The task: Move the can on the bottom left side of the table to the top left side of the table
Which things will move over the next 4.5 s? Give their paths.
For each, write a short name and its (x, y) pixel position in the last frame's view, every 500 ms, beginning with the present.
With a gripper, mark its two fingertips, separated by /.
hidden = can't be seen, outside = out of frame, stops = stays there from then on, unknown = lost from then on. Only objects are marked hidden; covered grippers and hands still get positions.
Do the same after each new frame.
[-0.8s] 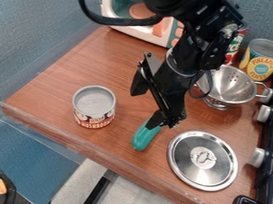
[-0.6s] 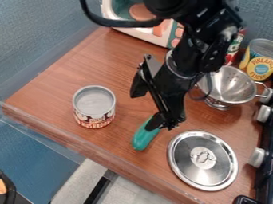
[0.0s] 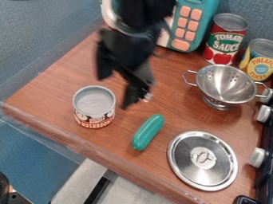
sliced mushrooms can: (94, 107) (94, 107) (96, 106) (106, 98) (122, 86) (135, 79) (137, 71) (125, 62) (113, 55) (104, 50)
black robot gripper: (100, 79)/(124, 108) (56, 104)/(87, 126) (56, 113)/(87, 131) (70, 112)/(101, 127) (94, 103)/(124, 115) (114, 98)/(145, 105) (125, 94)/(156, 93) (120, 87)/(148, 79) (111, 78)/(138, 70) (102, 69)/(128, 60)

